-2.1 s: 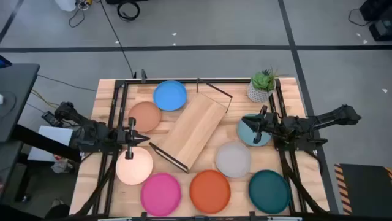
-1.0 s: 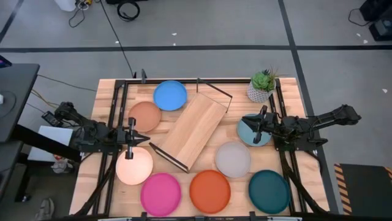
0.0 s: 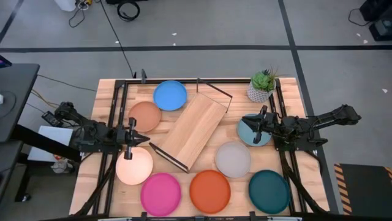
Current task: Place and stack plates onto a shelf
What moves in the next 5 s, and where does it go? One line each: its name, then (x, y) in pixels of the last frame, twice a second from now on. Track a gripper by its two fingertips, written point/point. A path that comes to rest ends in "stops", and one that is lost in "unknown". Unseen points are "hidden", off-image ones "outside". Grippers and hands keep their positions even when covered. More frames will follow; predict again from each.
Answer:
robot's left gripper: (150, 139)/(150, 139) (145, 135)/(145, 135) (146, 126)/(146, 126) (164, 108)/(164, 108) (175, 107)/(175, 107) (179, 98)/(179, 99) (172, 105)/(174, 111) (169, 106)/(170, 111) (169, 106)/(169, 109) stops
robot's right gripper: (242, 119)/(242, 118) (242, 119)/(242, 117) (242, 119)/(242, 117) (240, 120)/(240, 119) (236, 124)/(237, 123) (234, 127)/(234, 125) (232, 131)/(232, 130) (231, 135)/(231, 133) stops

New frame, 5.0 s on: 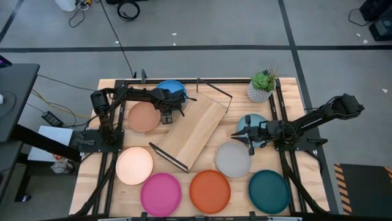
bright blue plate: (170, 95) (176, 92) (197, 113) (202, 112) stops
tan terracotta plate: (145, 117) (145, 117) (145, 117) (145, 117) (144, 117) (144, 117) (144, 117) (144, 116) (151, 112) (175, 102) (179, 113)
robot's left gripper: (167, 108)/(167, 111) (174, 107)/(174, 107) (185, 123)/(185, 123) (190, 122)/(188, 124) (183, 115)/(182, 122) (156, 115)/(161, 118) (156, 119)/(162, 123) (155, 123)/(159, 126) (160, 124)/(160, 124) (176, 121)/(175, 121) (172, 139)/(172, 139)

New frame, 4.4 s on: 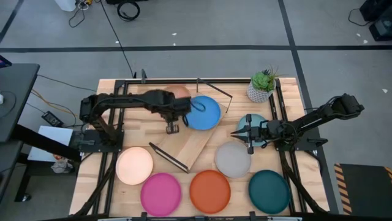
tan terracotta plate: (175, 100) (178, 111) (182, 122) (185, 133) (184, 134) (183, 134) (183, 135) (183, 135) (181, 138) (179, 142) (178, 143)
robot's left gripper: (175, 117)/(175, 117) (172, 137)/(172, 137) (172, 144)/(172, 144) (173, 145)/(172, 145) (176, 145)/(176, 147) (180, 145)/(179, 149) (189, 117)/(190, 120) (193, 104)/(194, 107) (190, 118)/(191, 120) (194, 122)/(194, 125) (187, 171)/(186, 175)

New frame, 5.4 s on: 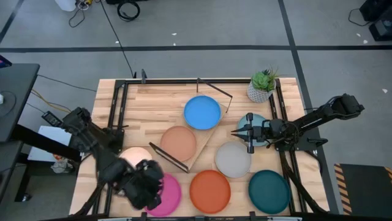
pale peach plate: (134, 166) (134, 166) (134, 166) (134, 166) (134, 166) (134, 166) (134, 165) (133, 163) (146, 144) (159, 124) (170, 111)
robot's left gripper: (161, 185)/(162, 188) (146, 187)/(149, 191) (148, 180)/(149, 182) (150, 168)/(152, 169) (150, 164)/(153, 165) (148, 163)/(153, 166) (150, 166)/(151, 166) (149, 170)/(149, 170) (154, 178)/(154, 178) (162, 151)/(162, 151) (184, 124)/(184, 124)

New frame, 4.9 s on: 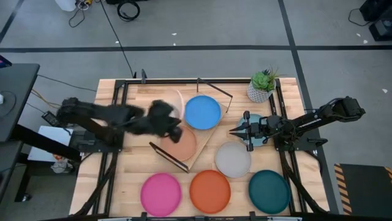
pale peach plate: (170, 108) (174, 121) (178, 134) (180, 144) stops
robot's left gripper: (180, 121)/(180, 121) (188, 145)/(188, 145) (186, 151)/(187, 152) (189, 139)/(192, 144) (201, 142)/(203, 147) (205, 161)/(204, 168) (184, 185)/(186, 191) (165, 204)/(168, 210) (172, 206)/(175, 211) (176, 203)/(181, 211) (170, 201)/(172, 205)

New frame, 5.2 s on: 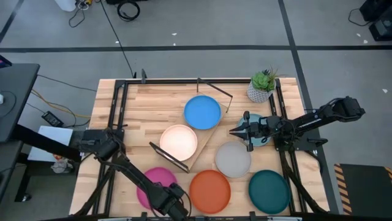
magenta plate: (157, 188) (179, 190) (198, 153) (192, 105) (203, 109) stops
light teal plate: (254, 130) (254, 130) (254, 130) (254, 130) (254, 130) (254, 130) (254, 130) (254, 130) (255, 127) (253, 125) (246, 123)
robot's left gripper: (166, 207)/(166, 207) outside (194, 179)/(194, 179) (197, 125)/(197, 126) (198, 126)/(198, 126) (201, 118)/(200, 125) (209, 145)/(208, 151) (203, 132)/(202, 135) (190, 117)/(190, 120) (183, 120)/(183, 123) (179, 122)/(179, 125)
robot's right gripper: (229, 133)/(229, 131) (229, 135)/(229, 133) (229, 135)/(229, 134) (229, 136)/(229, 134) (230, 137)/(230, 136) (230, 139)/(230, 137) (230, 144)/(230, 143) (229, 137)/(230, 134) (238, 134)/(240, 130) (240, 134)/(240, 134) (236, 138)/(237, 138)

